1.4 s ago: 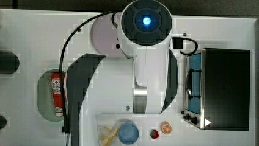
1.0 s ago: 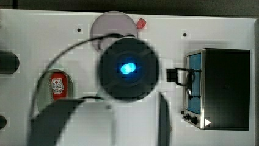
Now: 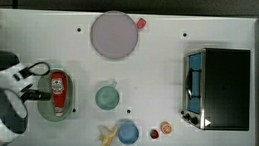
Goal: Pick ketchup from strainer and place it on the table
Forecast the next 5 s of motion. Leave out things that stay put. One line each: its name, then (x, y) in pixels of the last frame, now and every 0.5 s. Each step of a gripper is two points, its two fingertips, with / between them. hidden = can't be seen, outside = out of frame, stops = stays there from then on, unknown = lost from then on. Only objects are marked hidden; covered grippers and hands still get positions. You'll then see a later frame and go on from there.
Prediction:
red ketchup bottle: (59, 93) (59, 93) (59, 93) (59, 93) (60, 93) (49, 88) (32, 78) (76, 63) (120, 49) hidden hidden
gripper: (46, 96)/(21, 93) (39, 100)/(16, 101) (61, 96)/(43, 96) (67, 95)/(50, 94) (64, 95)/(51, 94) (49, 94)/(35, 91) (36, 84)/(20, 79) (74, 61)/(60, 55) (136, 52)/(123, 45) (152, 60)/(140, 54) (139, 72)/(127, 67)

